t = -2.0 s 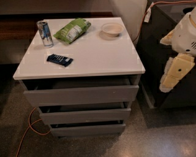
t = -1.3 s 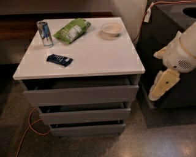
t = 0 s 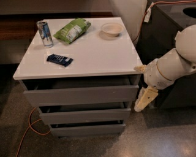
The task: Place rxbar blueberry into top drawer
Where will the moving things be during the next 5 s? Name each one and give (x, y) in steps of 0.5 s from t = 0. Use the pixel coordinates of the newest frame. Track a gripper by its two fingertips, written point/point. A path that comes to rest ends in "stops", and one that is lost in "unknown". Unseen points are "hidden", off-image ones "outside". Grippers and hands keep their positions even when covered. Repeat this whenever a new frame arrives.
robot gripper: (135, 69)/(137, 109) (134, 70)/(137, 111) (130, 72)/(134, 112) (125, 75)/(130, 114) (122, 77)/(126, 116) (118, 79)/(123, 116) (114, 80)/(120, 115) (113, 80)/(118, 113) (111, 80)/(115, 111) (109, 84)/(111, 104) (109, 90)/(110, 99)

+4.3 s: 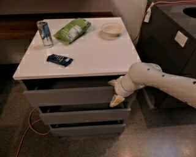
grey top drawer: (81, 91) (81, 93) (81, 96) (81, 99) (81, 102) (81, 104) (81, 106) (81, 107) (81, 108) (81, 109) (81, 110)
robot gripper: (108, 83)/(111, 106) (109, 88)/(111, 101) (110, 93)/(111, 102) (111, 99)/(111, 107) (111, 104)/(112, 113) (111, 108)/(112, 116) (111, 112)/(112, 119) (111, 114)/(112, 120) (110, 117)/(111, 123) (111, 120)/(112, 126) (111, 121)/(112, 127)

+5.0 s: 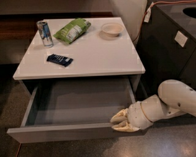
robot gripper: (111, 121)/(112, 127) (112, 122)/(113, 128) (114, 125)/(115, 131) (113, 111)/(116, 127) (113, 97)/(117, 124) (110, 77)/(119, 118) (105, 61)/(115, 101) (101, 51)/(106, 86) (96, 47)/(94, 78) (94, 46)/(91, 77) (91, 43)/(87, 72)

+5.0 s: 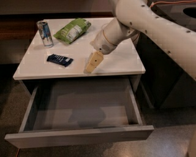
dark blue rxbar blueberry: (60, 60) (60, 60) (60, 60) (60, 60) (60, 60) (60, 60) (59, 59) (59, 59) (59, 58) (62, 57) (63, 58)
robot gripper: (91, 43)/(87, 72) (88, 41)/(82, 69) (84, 41)/(76, 67) (78, 42)/(69, 66) (72, 43)/(65, 67) (67, 48)/(62, 67) (62, 54)/(59, 67) (61, 55)/(59, 65) (62, 55)/(60, 62) (64, 53)/(62, 60) (64, 54)/(63, 61)

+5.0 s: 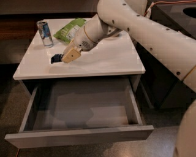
dark blue rxbar blueberry: (63, 58) (65, 62) (67, 66) (67, 72) (68, 78) (71, 86) (78, 98) (90, 104) (99, 109) (103, 111) (105, 113)
robot gripper: (64, 54)/(63, 61) (66, 58)/(65, 65) (68, 61)/(67, 69) (68, 67)/(68, 75) (69, 72)/(69, 81) (72, 80)/(73, 88) (79, 92)/(80, 99) (87, 97)/(89, 101) (95, 101)/(97, 104) (99, 104)/(101, 106) (101, 106)/(103, 109)

